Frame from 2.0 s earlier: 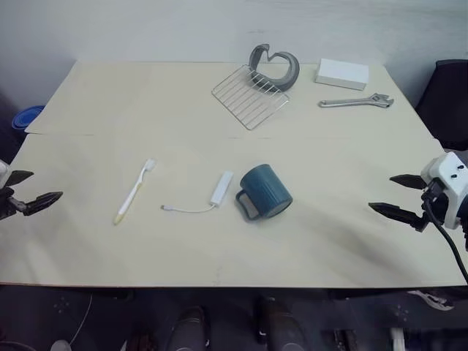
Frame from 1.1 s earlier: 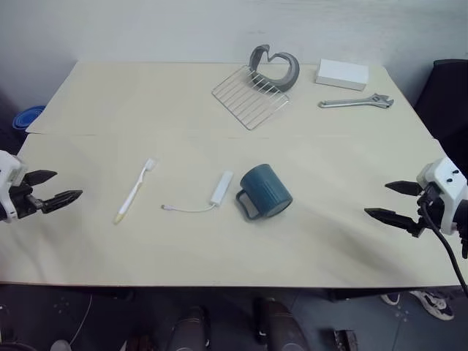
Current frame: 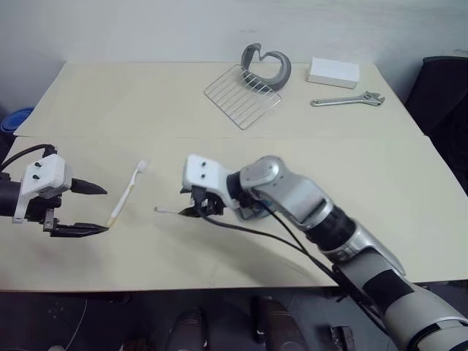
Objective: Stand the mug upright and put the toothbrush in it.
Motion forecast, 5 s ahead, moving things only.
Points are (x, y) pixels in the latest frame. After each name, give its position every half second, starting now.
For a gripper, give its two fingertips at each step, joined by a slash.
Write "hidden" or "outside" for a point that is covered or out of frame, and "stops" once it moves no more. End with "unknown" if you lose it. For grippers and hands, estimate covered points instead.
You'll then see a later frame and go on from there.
teal mug: (257, 192) (254, 192) (253, 192) (257, 192) (259, 192) (259, 192) (263, 192) (263, 192) (265, 186) (269, 182) (258, 178)
white USB adapter with short cable: (203, 197) (201, 198) (189, 180) (252, 135) (371, 136) (360, 180) (332, 187) stops
left gripper: (107, 193)/(109, 228) (118, 187)/(121, 223) (130, 177)/(134, 212) (158, 163)/(163, 199) (184, 156)/(187, 195) (192, 159)/(194, 196) (192, 165)/(193, 200) (176, 173)/(179, 208) (182, 170)/(184, 205) (185, 170)/(187, 205) (180, 166)/(184, 201)
right gripper: (180, 192)/(178, 214) (192, 206)/(188, 221) (180, 187)/(177, 192) (241, 130)/(238, 133) (362, 125)/(359, 127) (345, 169)/(338, 176) (309, 174)/(290, 195) (262, 198)/(256, 211) (252, 203)/(245, 209) (252, 198)/(247, 202) (246, 189)/(239, 195)

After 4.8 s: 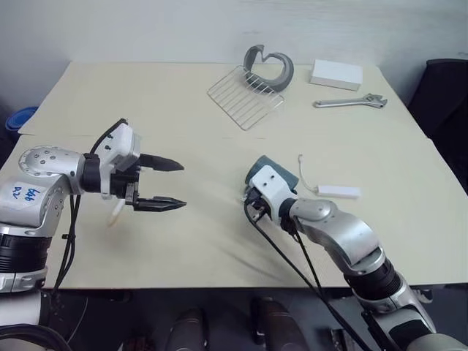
teal mug: (270, 180) (240, 174) (210, 169) (188, 168) (188, 168) (186, 166) (190, 163) (202, 151) (218, 154) (234, 164) (242, 164)
white and yellow toothbrush: (129, 193) (126, 194) (124, 194) (121, 195) (122, 195) (118, 197) stops
white USB adapter with short cable: (329, 186) (328, 186) (326, 186) (324, 185) (324, 185) (320, 184) stops
left gripper: (184, 168)/(187, 203) (174, 162)/(179, 197) (165, 156)/(171, 191) (160, 154)/(167, 188) (110, 162)/(122, 191) (106, 168)/(119, 198) (115, 165)/(128, 195) (125, 160)/(137, 190) (145, 156)/(154, 187) (159, 155)/(166, 186) (149, 159)/(159, 188)
right gripper: (252, 195)/(247, 198) (237, 182)/(226, 190) (223, 169)/(205, 182) (219, 161)/(198, 182) (187, 186)/(170, 205) (177, 189)/(164, 199) (180, 185)/(172, 191) (188, 167)/(183, 170) (202, 163)/(197, 165) (219, 178)/(202, 186) (263, 188)/(240, 208)

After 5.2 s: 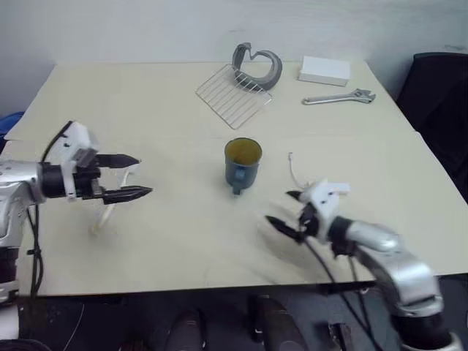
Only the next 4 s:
teal mug: (242, 164) (254, 167) (257, 167) (259, 167) stops
white and yellow toothbrush: (116, 197) (129, 192) (157, 199) (166, 201) (169, 200) (173, 200) (232, 121) (279, 121) (279, 153)
white USB adapter with short cable: (320, 184) (331, 189) (333, 190) (335, 191) stops
left gripper: (140, 162)/(153, 189) (97, 181)/(124, 192) (111, 173)/(136, 184) (129, 174)/(149, 183) (155, 182)/(167, 188) (182, 189)/(186, 192) (236, 112)/(240, 114) (285, 96)/(294, 103) (285, 107)/(301, 121)
right gripper: (286, 192)/(265, 216) (303, 171)/(289, 213) (302, 172)/(289, 216) (304, 174)/(291, 218) (307, 175)/(293, 220) (310, 177)/(295, 222) (320, 169)/(300, 209) (333, 164)/(306, 198) (337, 163)/(309, 197)

